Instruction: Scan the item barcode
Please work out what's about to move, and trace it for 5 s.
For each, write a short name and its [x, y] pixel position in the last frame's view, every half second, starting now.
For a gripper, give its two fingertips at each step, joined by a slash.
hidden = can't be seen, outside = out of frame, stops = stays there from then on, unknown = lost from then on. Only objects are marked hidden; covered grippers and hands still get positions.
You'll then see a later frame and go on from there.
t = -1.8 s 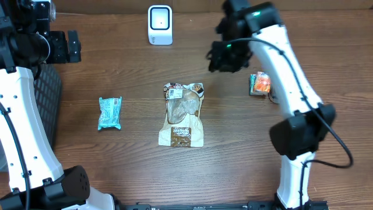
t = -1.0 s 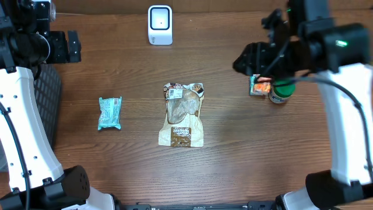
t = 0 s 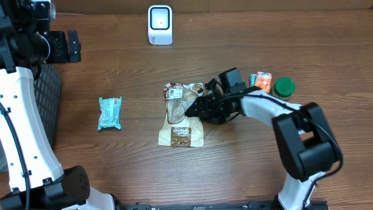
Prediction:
beige and brown snack pouch: [181, 115] [182, 111] [182, 107] [184, 102] [187, 96] [186, 78] [183, 52] [180, 25] [177, 14] [182, 10] [205, 21]
robot's right gripper: [186, 114]/[198, 119] [183, 114]/[187, 116] [186, 115]/[186, 115] [187, 97]/[187, 97] [190, 101]/[190, 101] [186, 46]/[186, 46] [184, 12]/[184, 12] [185, 19]/[185, 19] [181, 19]/[181, 19] [184, 19]/[184, 19] [197, 13]/[197, 13]

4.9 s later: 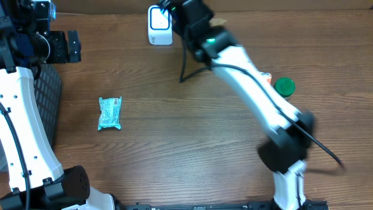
beige and brown snack pouch: [199, 12] [228, 59] [246, 92] [247, 104] [246, 110] stops
teal packet: [110, 113] [110, 113] [110, 113] [110, 113] [110, 113] [110, 113] [110, 113] [110, 113] [109, 113] [109, 114] [130, 111]
robot's right gripper: [191, 11]/[191, 11] [240, 64]/[240, 64] [241, 96]/[241, 96] [245, 99]/[270, 101] [237, 73]/[264, 78] [197, 71]/[217, 74] [141, 89]/[158, 88] [120, 114]/[136, 109] [115, 114]/[129, 108] [119, 119]/[124, 116] [155, 109]/[160, 107]

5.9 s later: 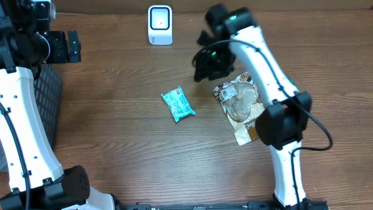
teal packet: [178, 104] [178, 104] [178, 104] [177, 104] [176, 102] [181, 86] [183, 76] [188, 47] [183, 1] hidden hidden
robot's right gripper: [198, 80]/[209, 79] [196, 88]/[207, 87] [190, 100]/[199, 100] [185, 105]/[193, 106] [184, 112]/[184, 112] [188, 88]/[188, 88] [193, 83]/[193, 83] [207, 65]/[207, 65] [199, 19]/[199, 19] [191, 8]/[191, 8] outside

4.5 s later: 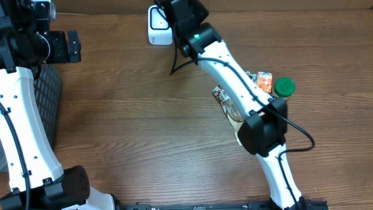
teal packet: hidden hidden [169, 4] hidden hidden hidden [246, 67] [258, 100] [266, 107] stops
robot's right gripper: [191, 8]/[191, 8] outside [180, 6]/[180, 6] [179, 3]/[179, 3] [181, 0]/[181, 0] [232, 37]/[232, 37] [259, 77]/[259, 77] [252, 99]/[267, 101] [253, 77]/[286, 77] [265, 88]/[302, 85] [270, 68]/[309, 64]

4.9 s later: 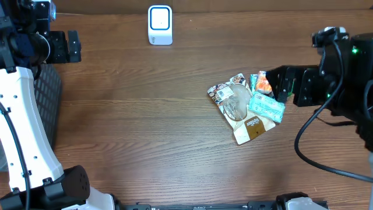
robot's left gripper: [43, 48]/[80, 46] [43, 48]/[80, 46] [43, 48]/[80, 46] [43, 48]/[80, 46] [43, 48]/[80, 46] [43, 48]/[80, 46] [67, 40]/[106, 45] [58, 45]/[103, 55] [71, 66]/[114, 77] [94, 110]/[129, 116] [103, 122]/[134, 128]
robot's right gripper: [269, 74]/[308, 71] [270, 84]/[307, 75] [257, 115]/[289, 106] [253, 123]/[283, 115] stops

